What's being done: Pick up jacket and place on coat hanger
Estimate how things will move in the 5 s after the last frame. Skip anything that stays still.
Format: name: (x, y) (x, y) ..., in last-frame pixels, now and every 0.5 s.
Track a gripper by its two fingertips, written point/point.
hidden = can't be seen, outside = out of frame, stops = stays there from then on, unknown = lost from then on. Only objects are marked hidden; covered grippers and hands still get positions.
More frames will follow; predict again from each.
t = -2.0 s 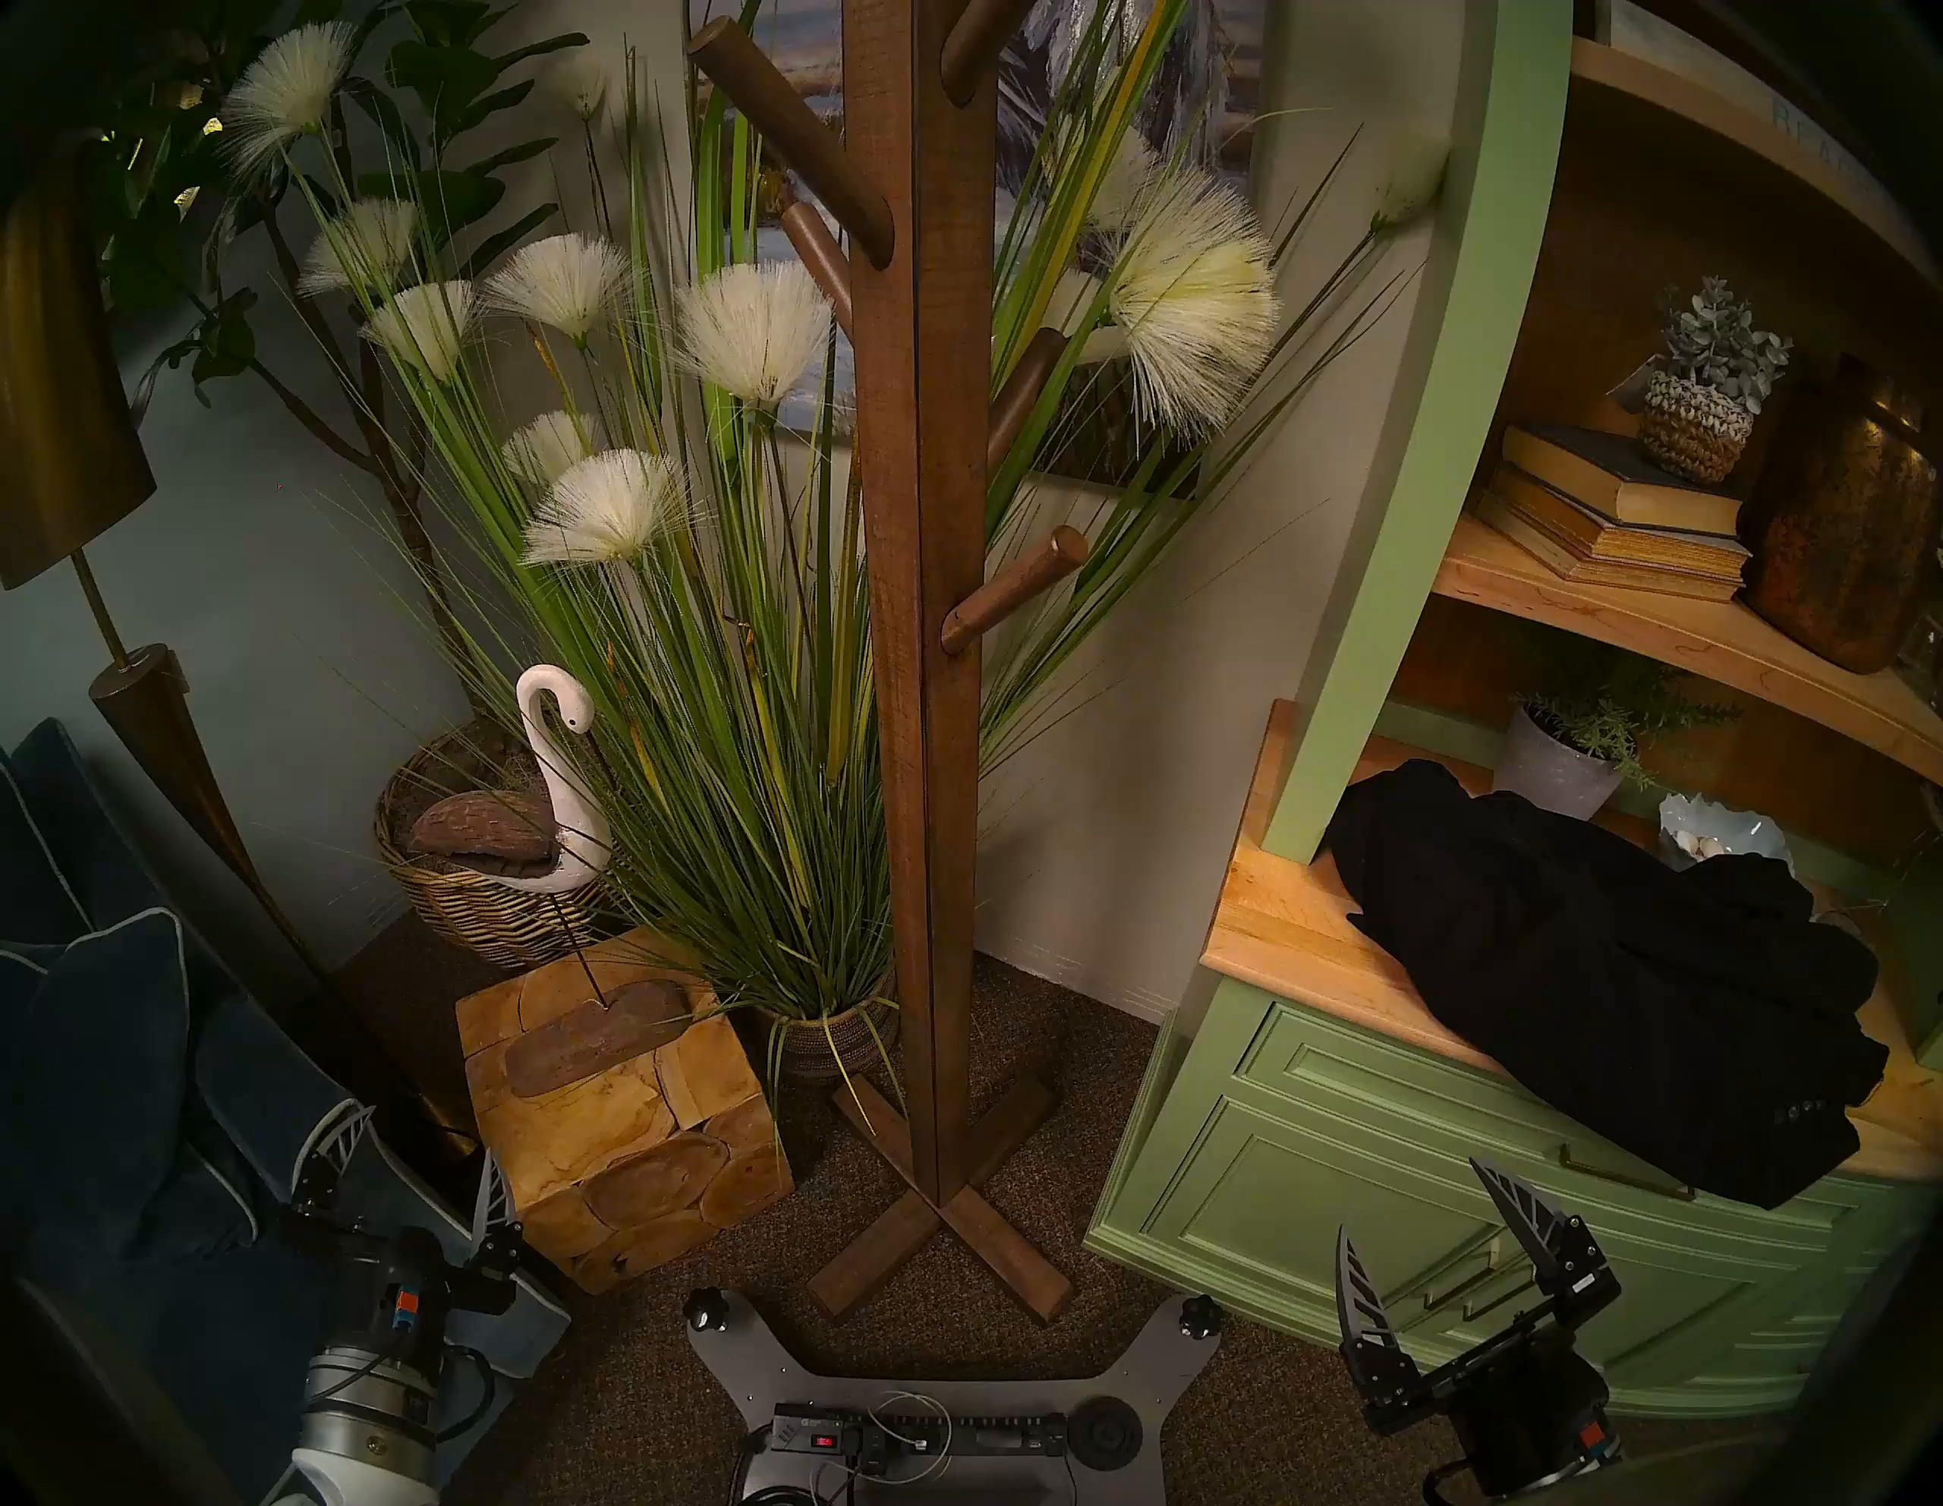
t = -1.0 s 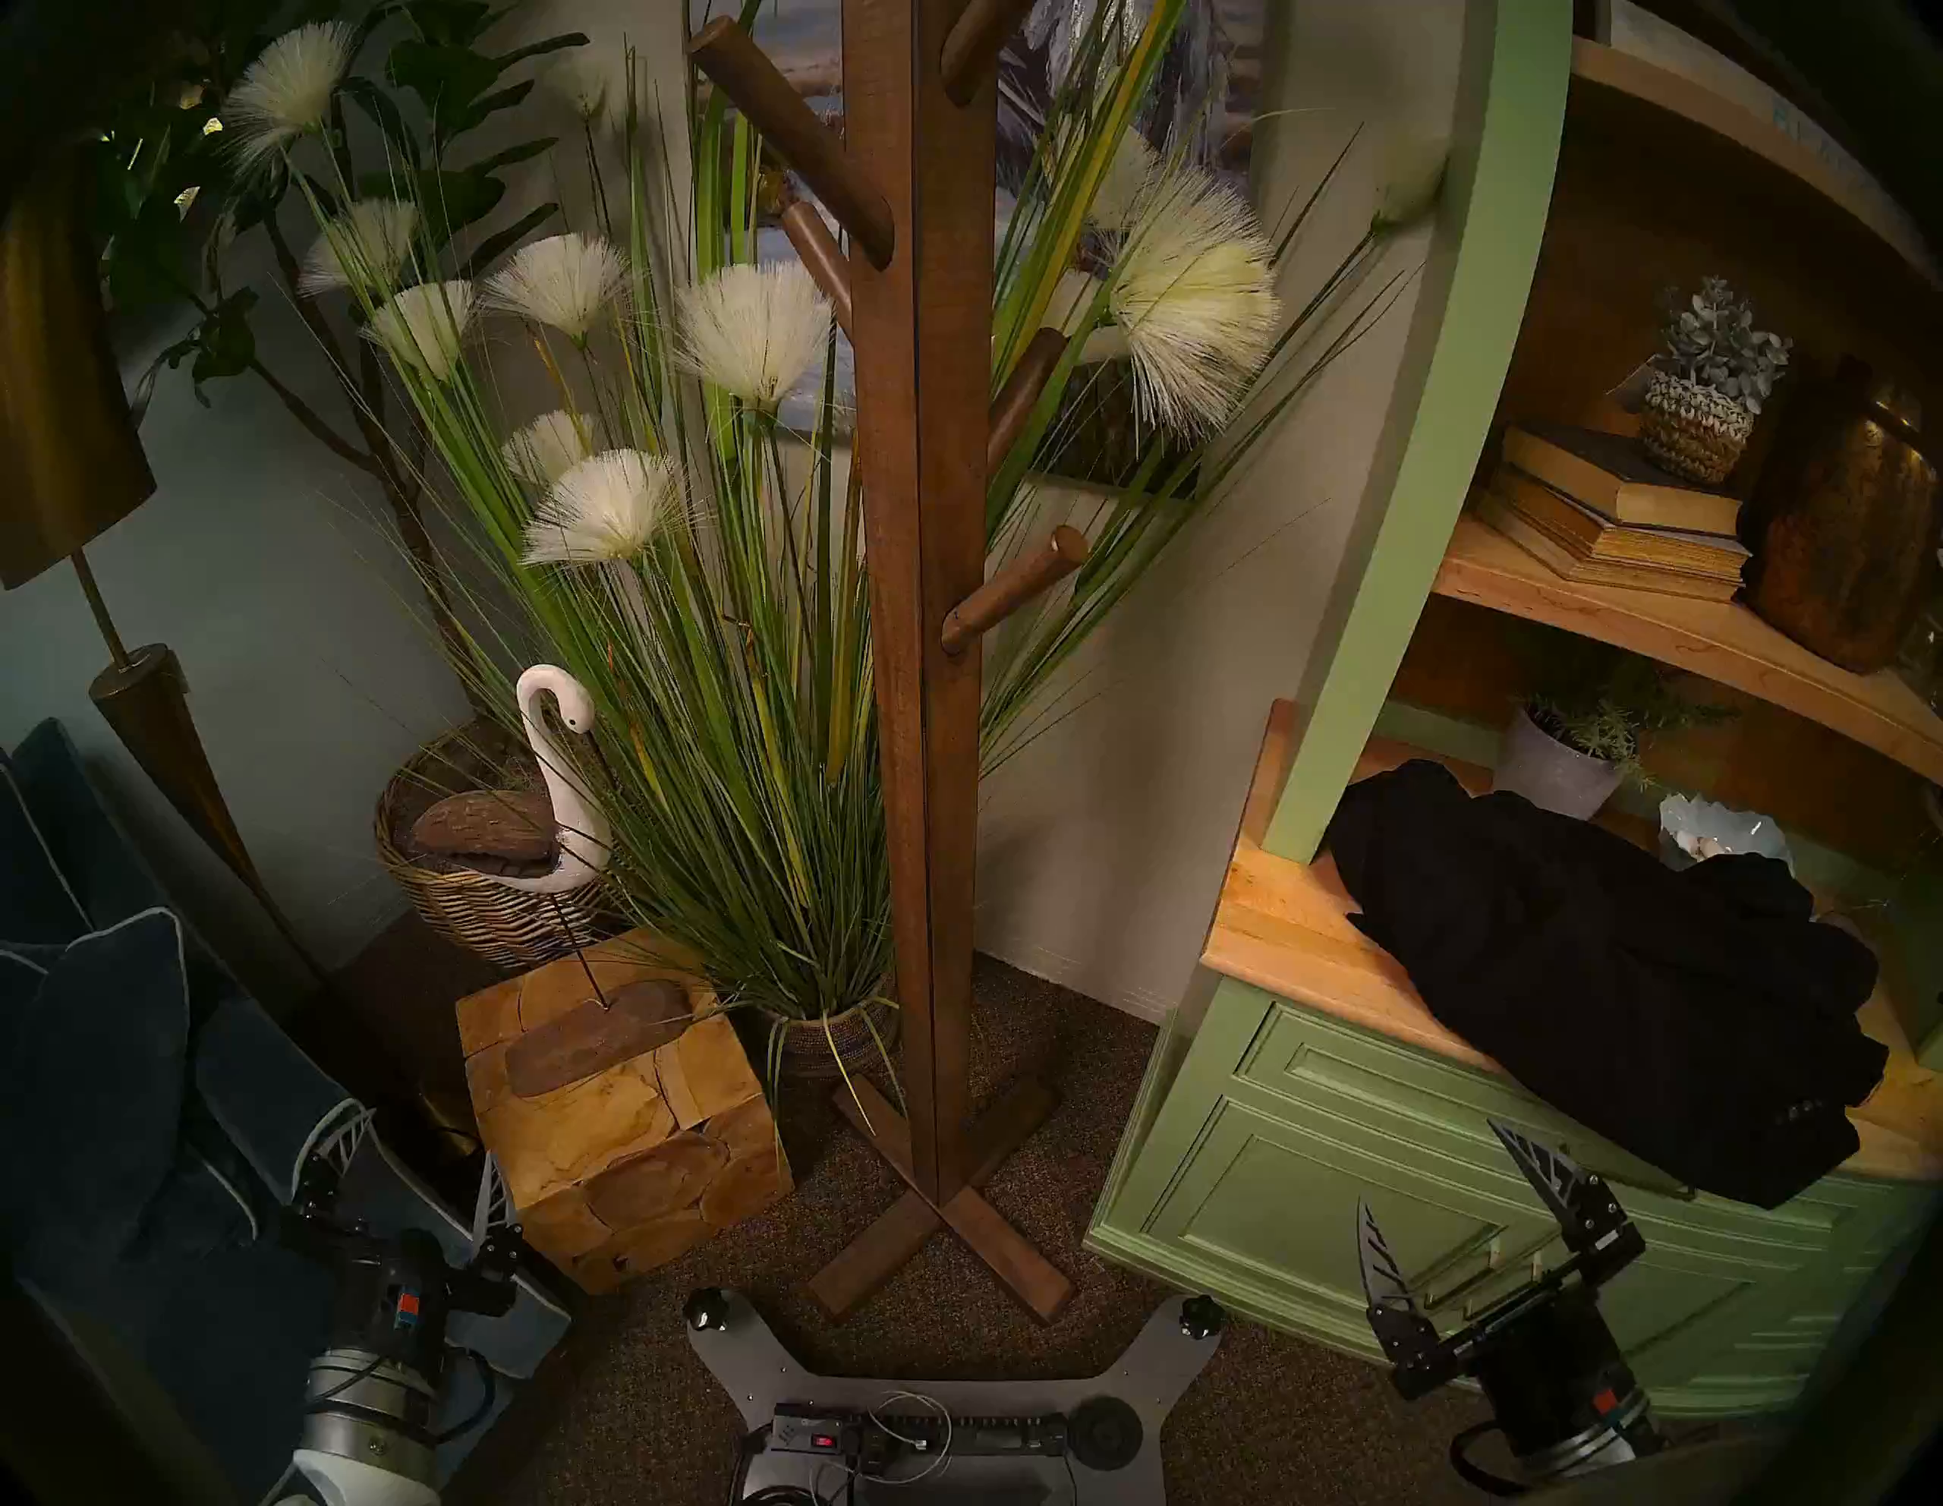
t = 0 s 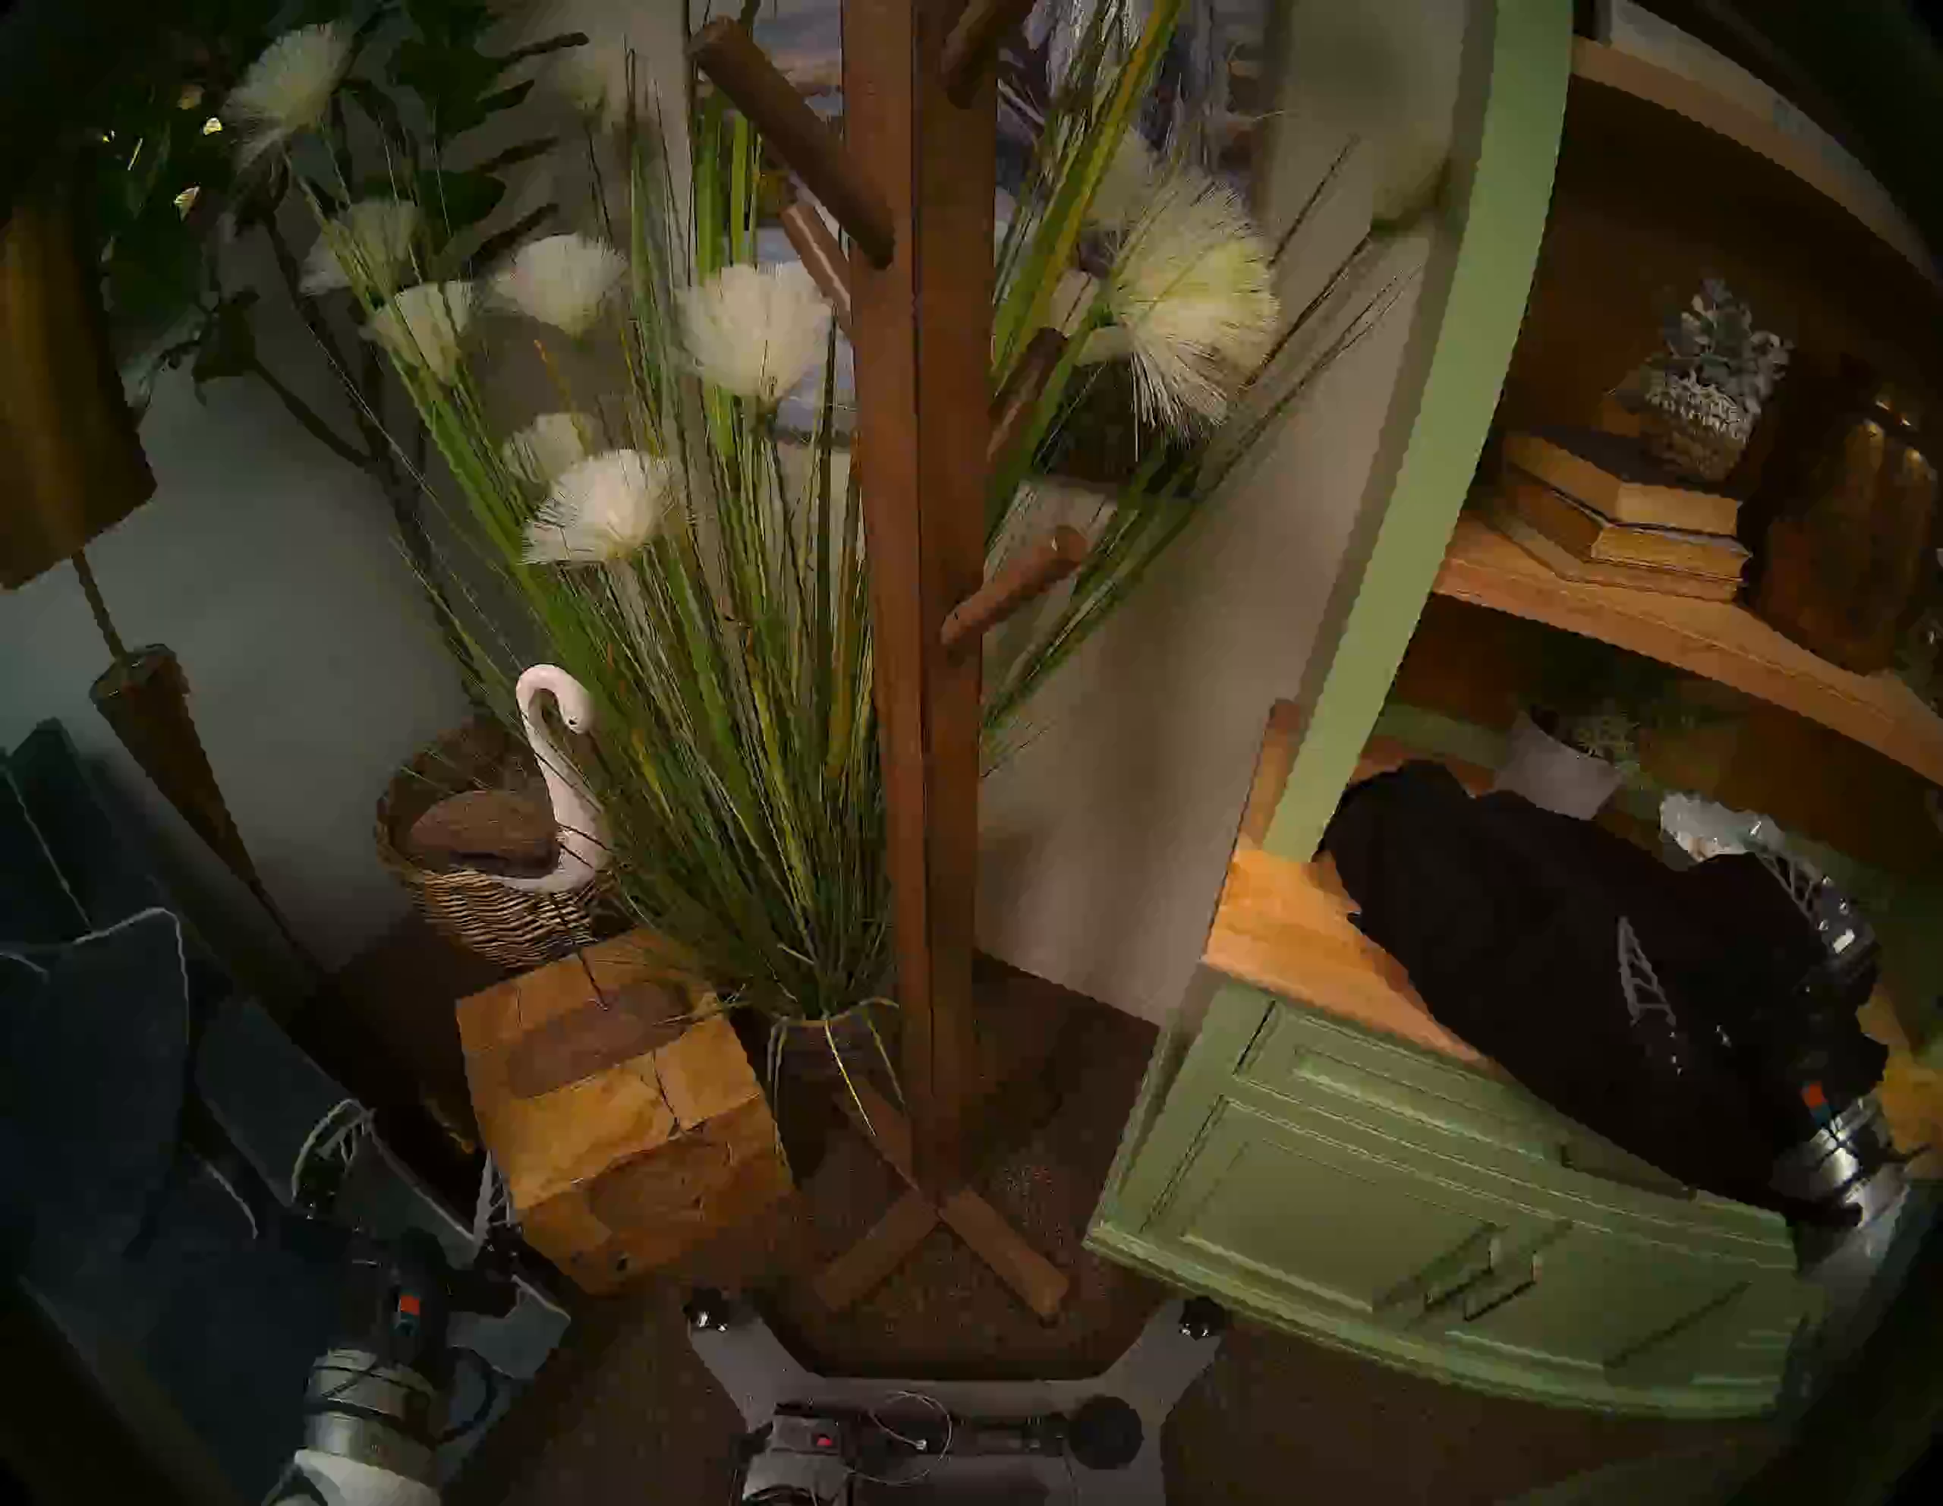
black jacket: (1615, 969) (1615, 969) (1615, 969) (1615, 969) (1615, 969) (1615, 969) (1614, 970) (1610, 973) (1603, 969) (1592, 958) (1569, 965)
robot's right gripper: (1771, 906)/(1665, 987) (1805, 803)/(1710, 865) (1799, 804)/(1717, 862) (1768, 825)/(1689, 883) (1670, 842)/(1597, 902) (1596, 819)/(1530, 883) (1555, 823)/(1497, 888) (1532, 836)/(1478, 898) (1490, 877)/(1465, 899) (1442, 871)/(1436, 878) (1408, 890)/(1401, 897)

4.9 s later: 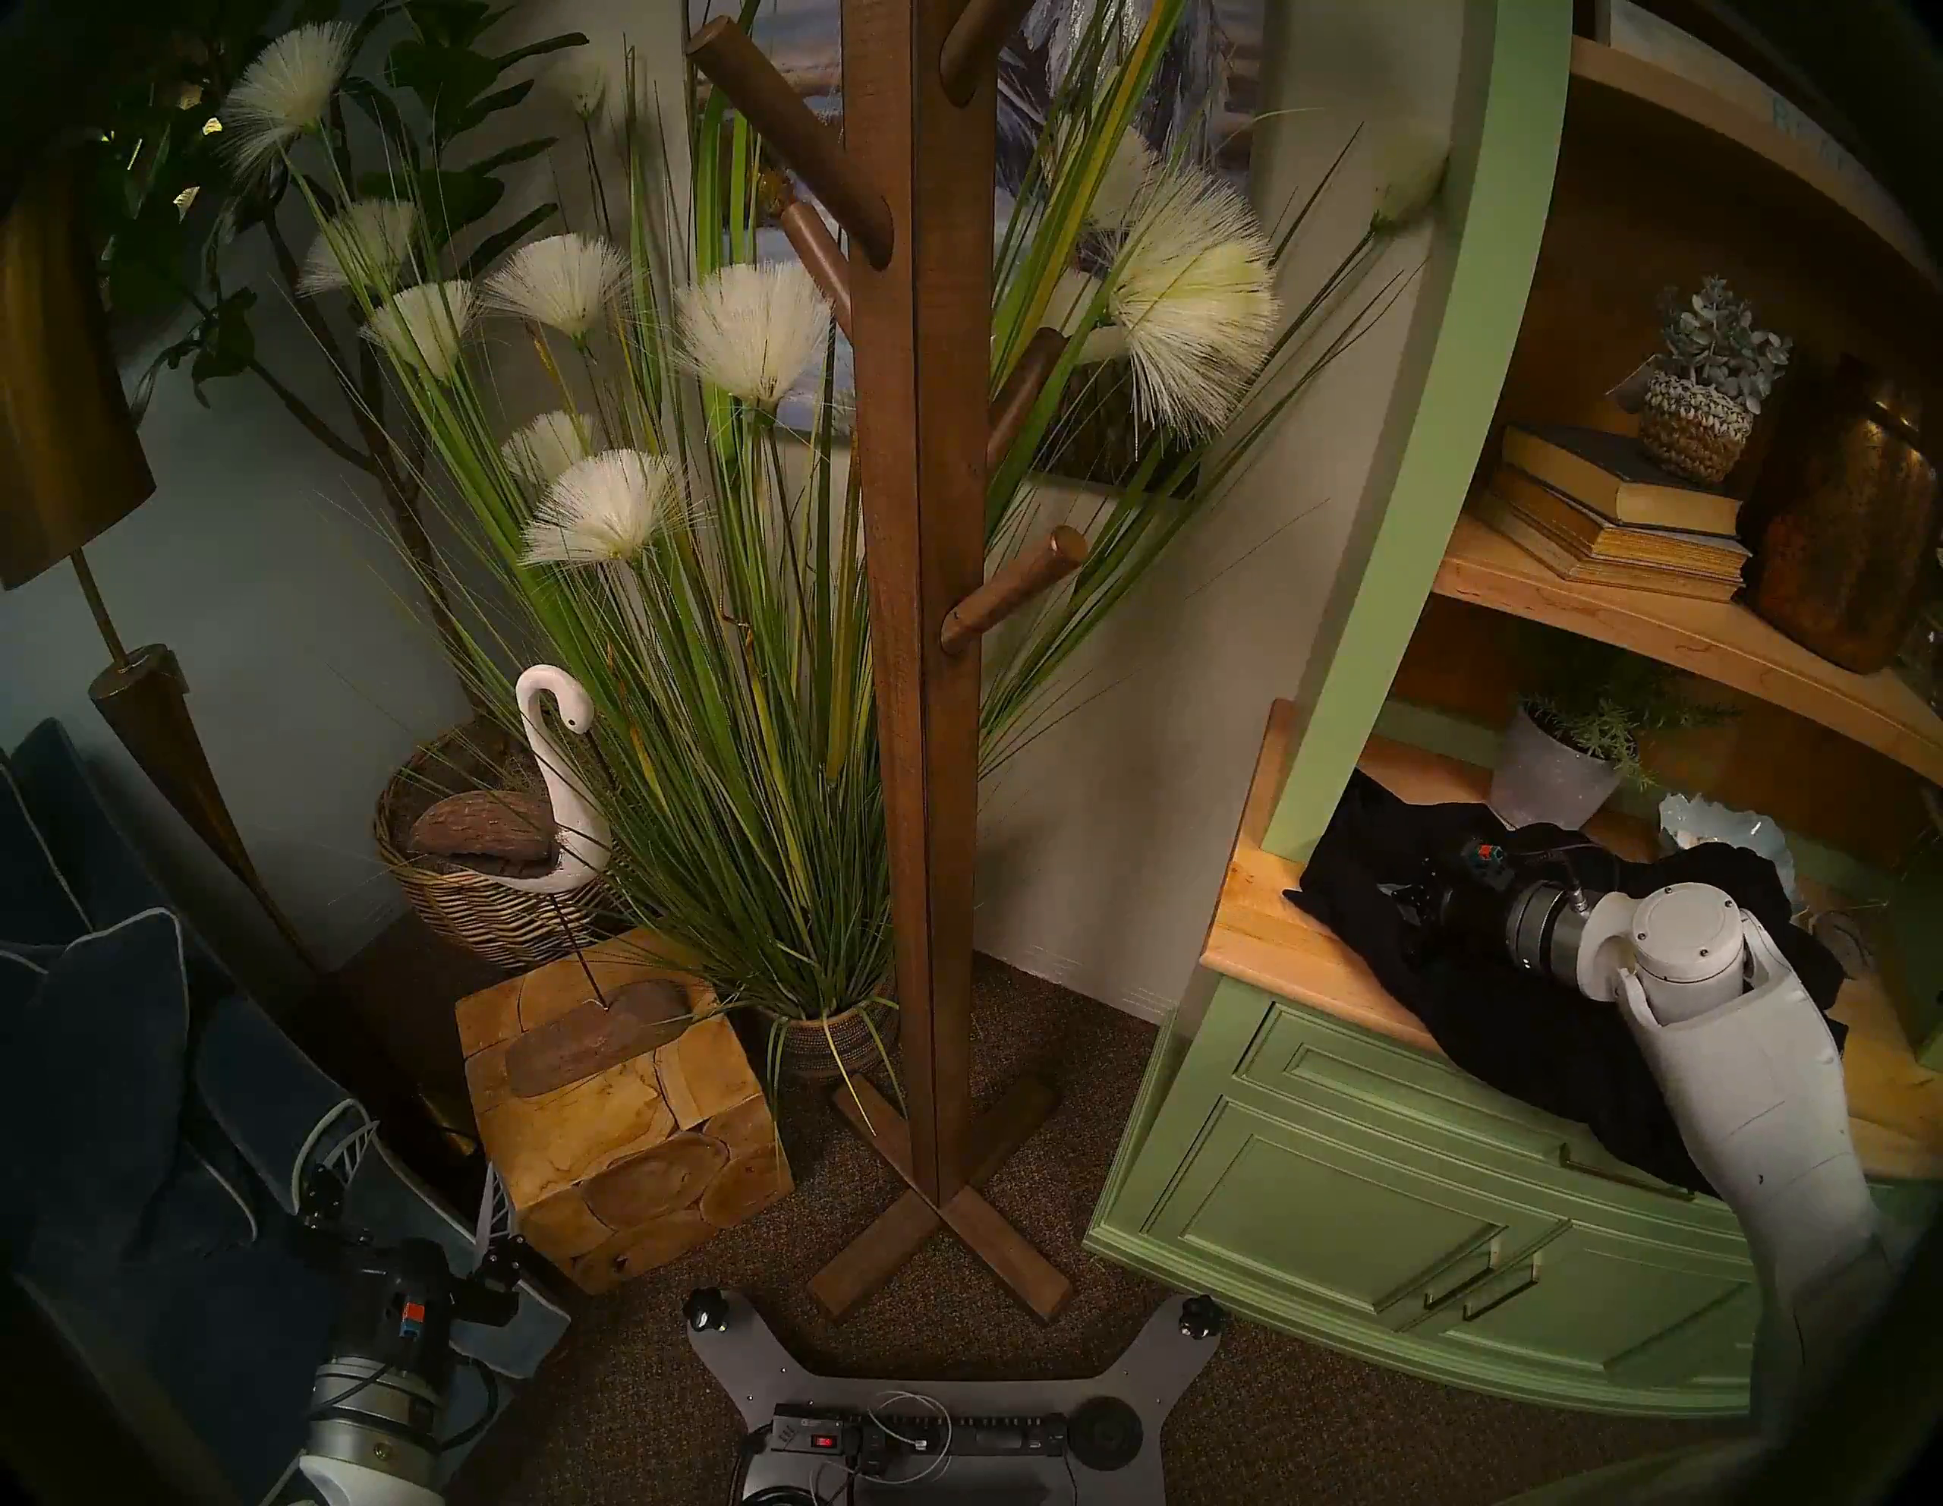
black jacket: (1573, 962) (1554, 974) (1524, 984) (1486, 910) (1442, 762) (1384, 729) (1310, 750) (1226, 795) (1175, 814) (1169, 765) (1137, 763)
robot's right gripper: (1408, 888)/(1402, 895) (1397, 899)/(1391, 906) (1368, 908)/(1362, 916) (1419, 754)/(1412, 764) (1524, 558)/(1514, 572) (1539, 510)/(1531, 527) (1482, 526)/(1474, 540) (1355, 549)/(1346, 565) (1286, 588)/(1277, 600) (1250, 519)/(1240, 533) (1213, 553)/(1204, 565)

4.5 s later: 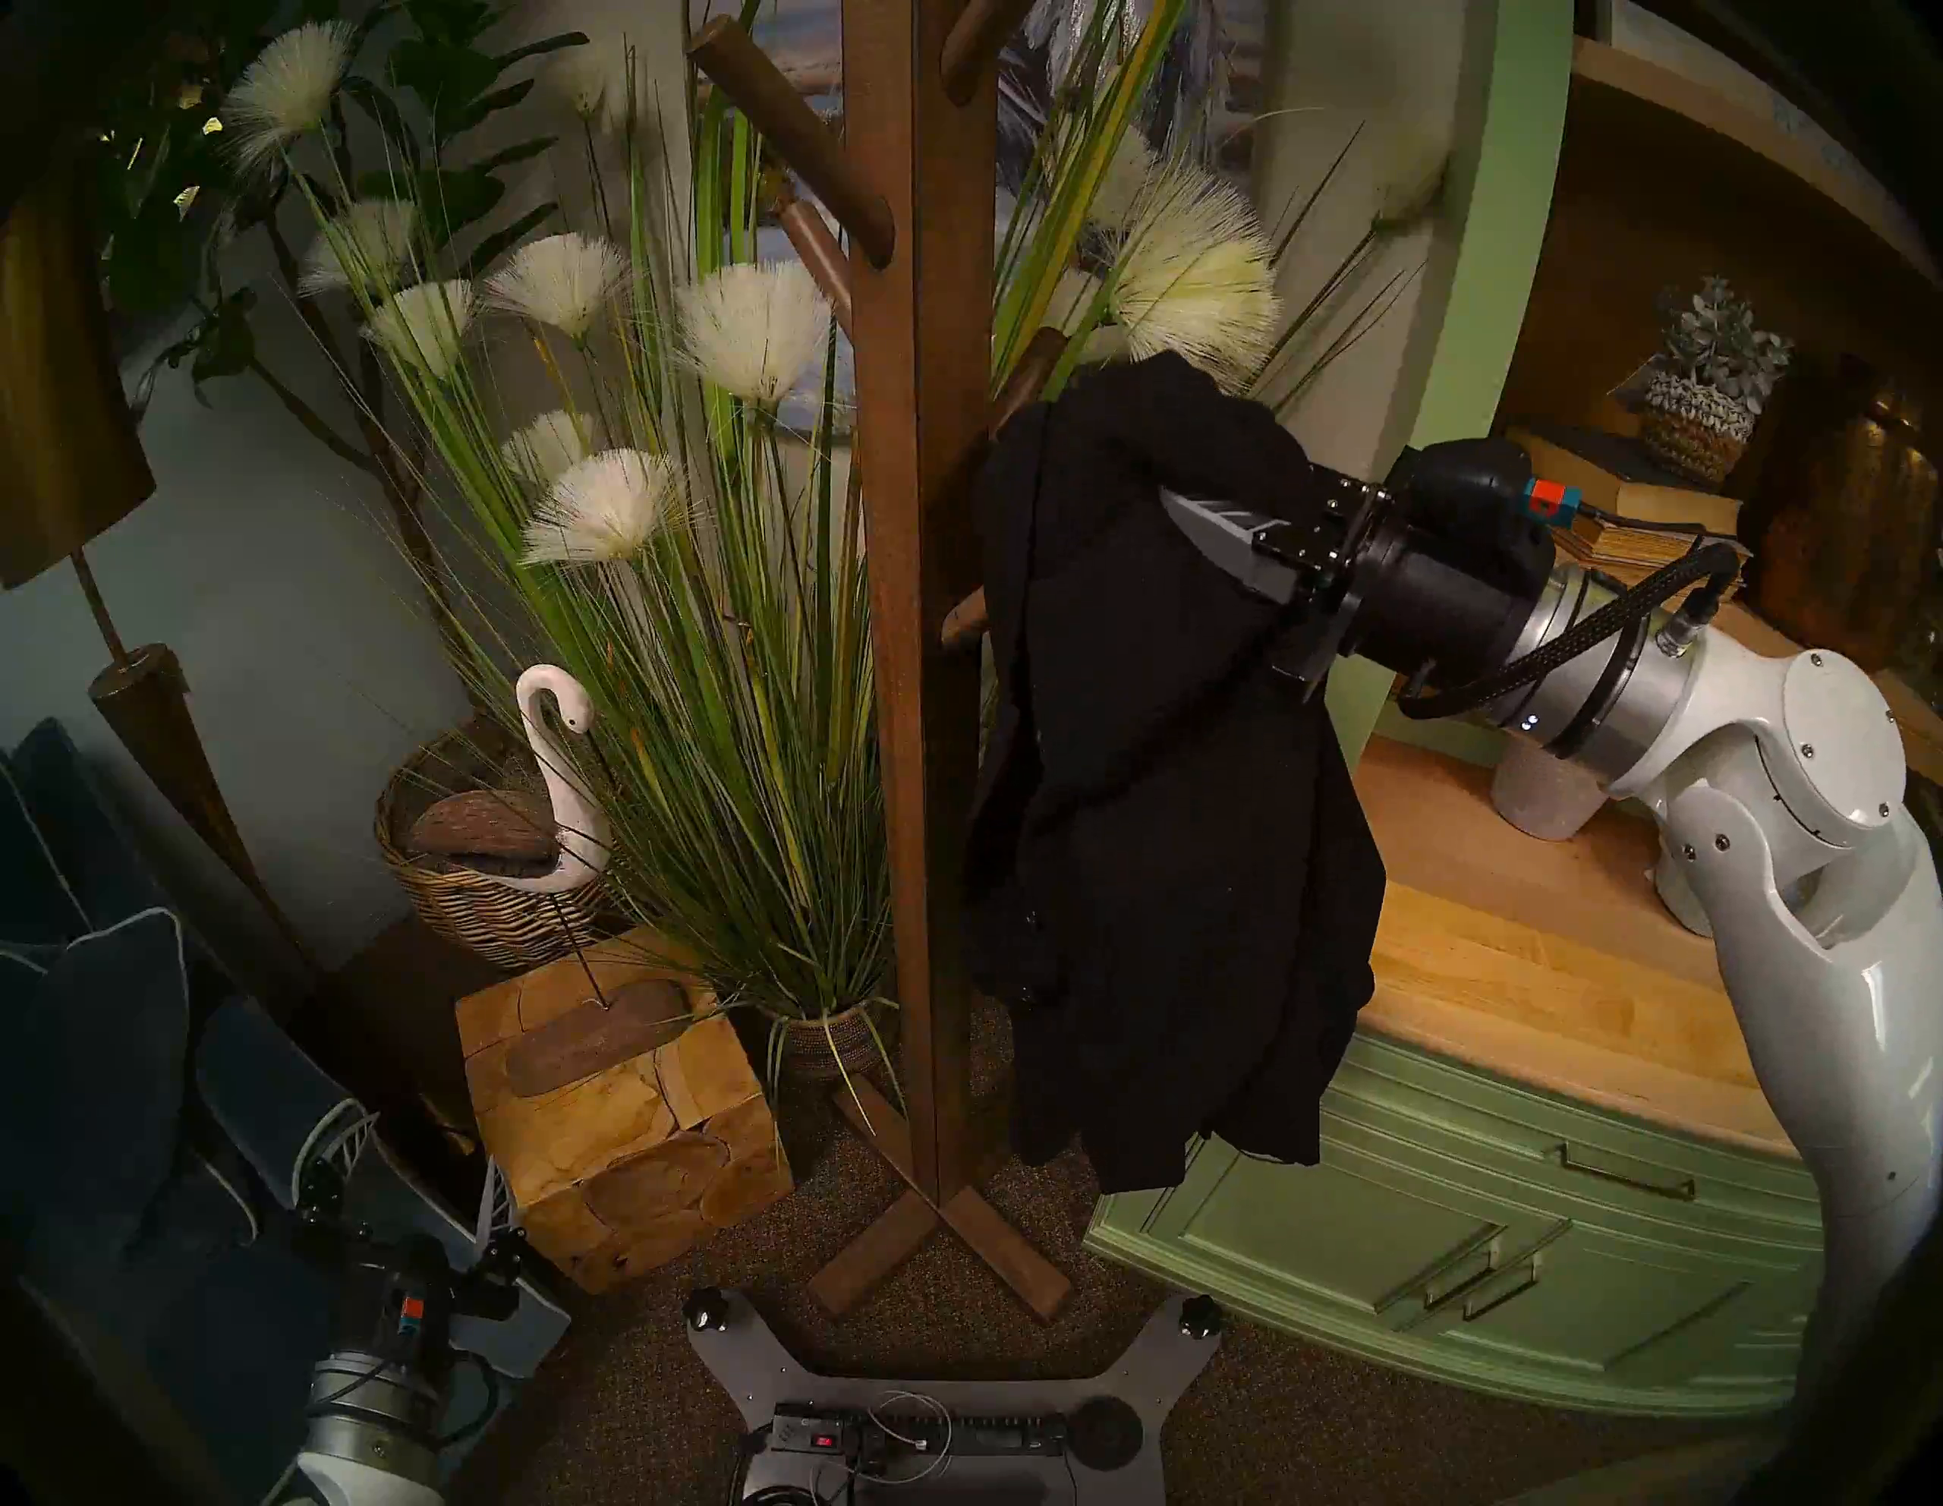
black jacket: (1169, 765) (1137, 763) (1104, 761) (1072, 759) (1056, 750) (1041, 753) (1005, 777) (1035, 871) (1049, 882) stops
wooden coat rack: (926, 592) (923, 592) (920, 592) (917, 592) (917, 592) (902, 592) (862, 592) (910, 592) (915, 592) stops
robot's right gripper: (1250, 519)/(1240, 533) (1213, 553)/(1204, 565) (1147, 609)/(1138, 621) (1142, 538)/(1133, 551) (1125, 512)/(1116, 526) (1103, 527)/(1095, 542) (1076, 551)/(1067, 565) (1076, 712)/(1070, 725) (1095, 728)/(1089, 741) stops

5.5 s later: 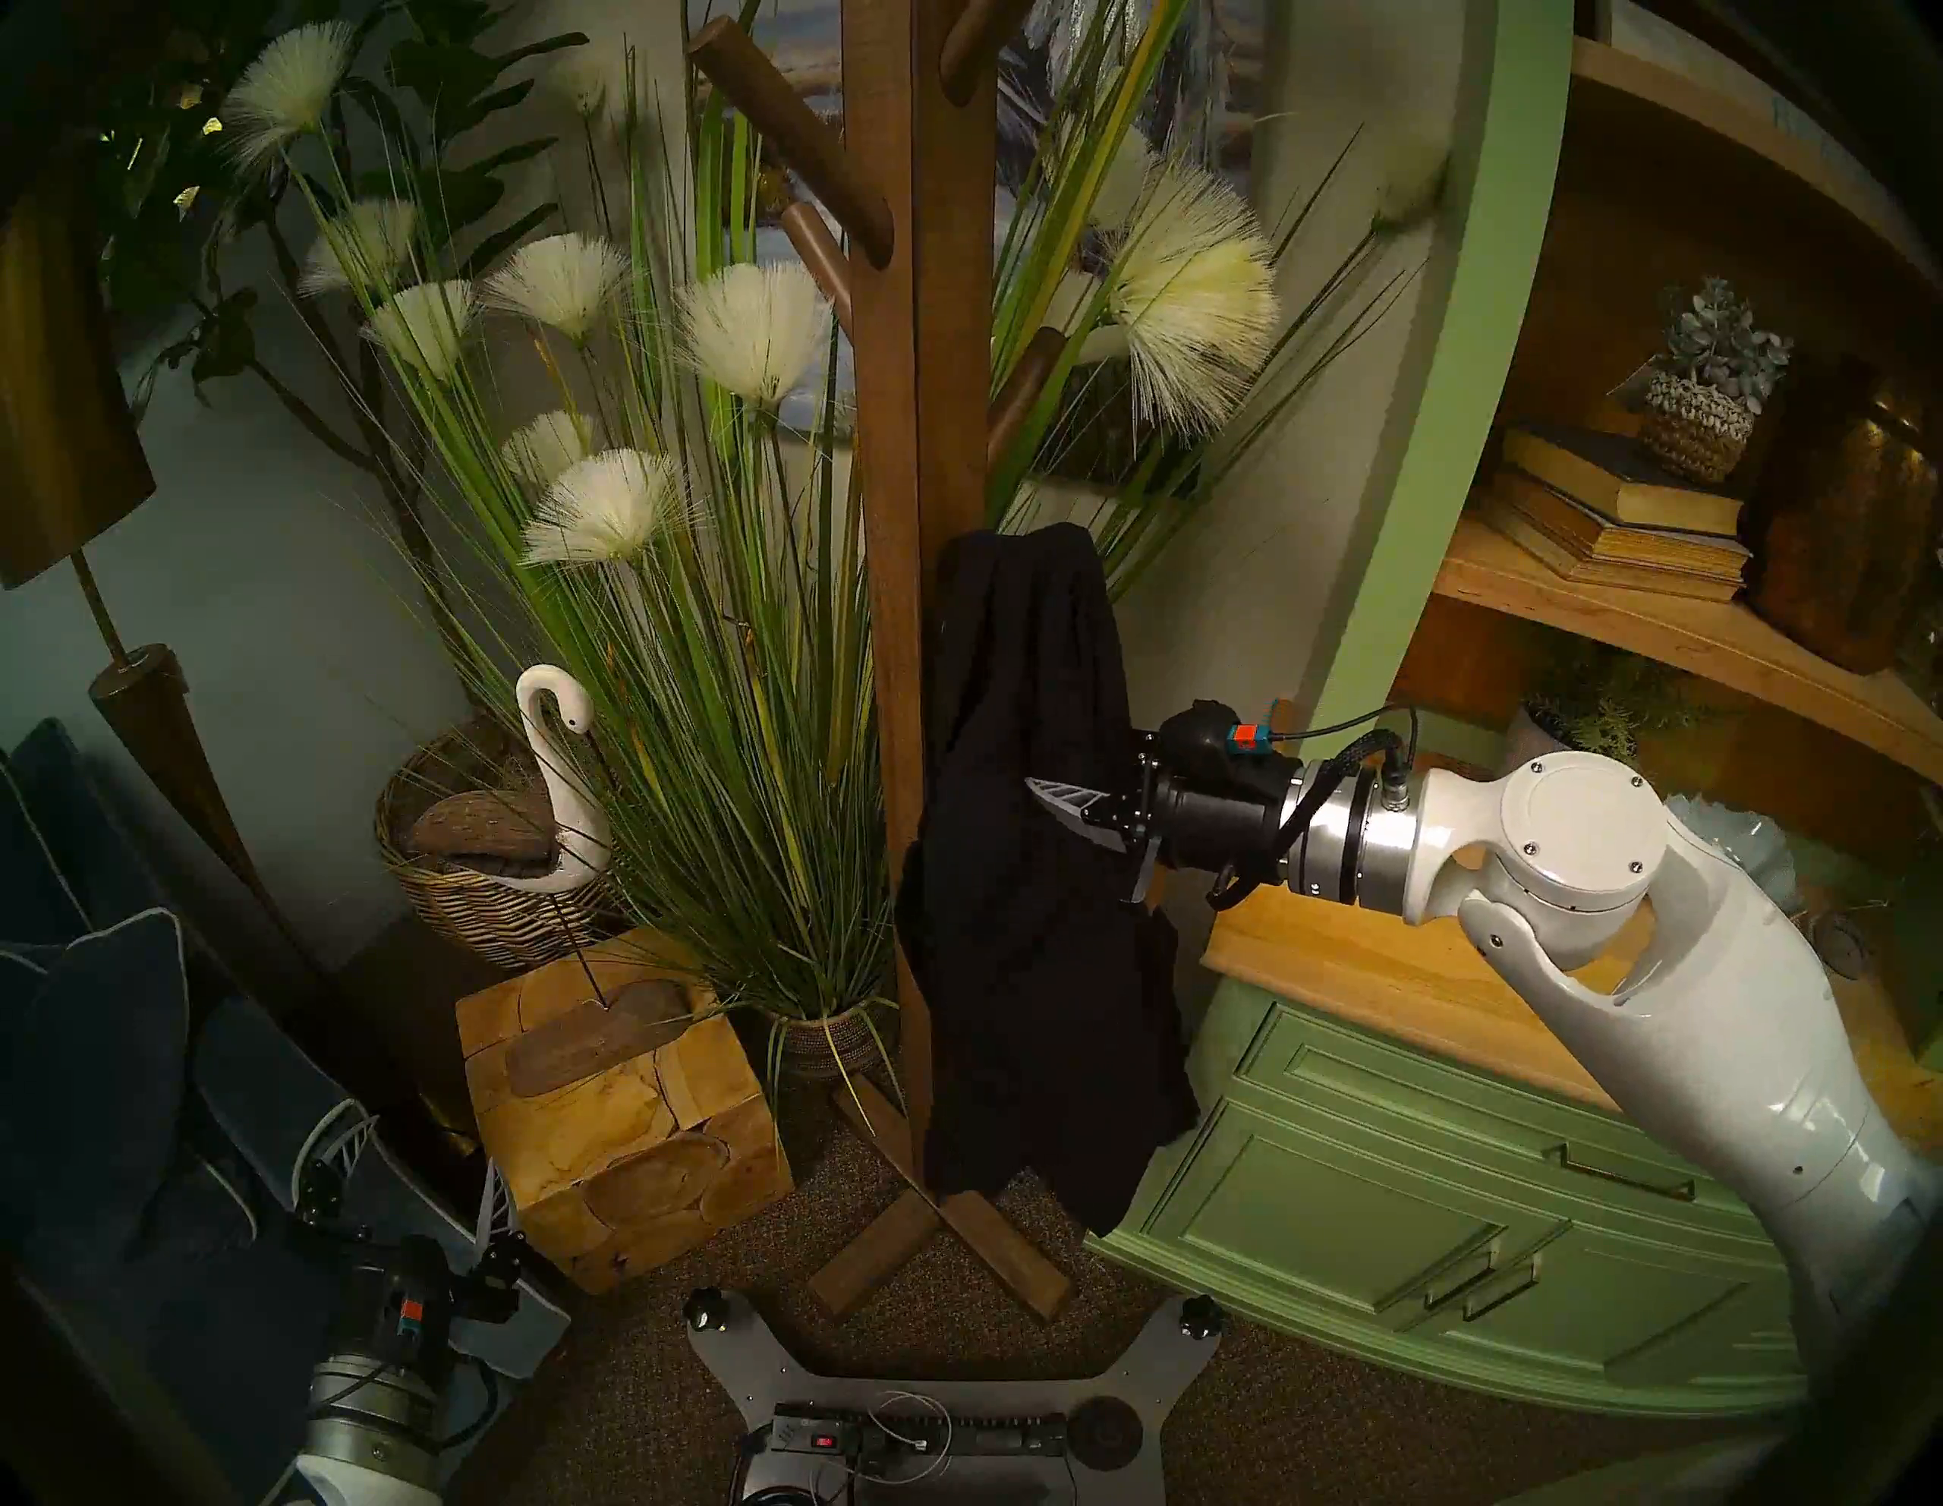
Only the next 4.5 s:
robot's right gripper: (1094, 780)/(1086, 798) (1113, 811)/(1092, 858) (1193, 793)/(1147, 874) (1311, 706)/(1260, 775) (1357, 800)/(1319, 867) (1472, 653)/(1419, 726) (1576, 660)/(1510, 717) (1547, 795)/(1473, 828) (1501, 868)/(1425, 908) (1483, 904)/(1406, 951)

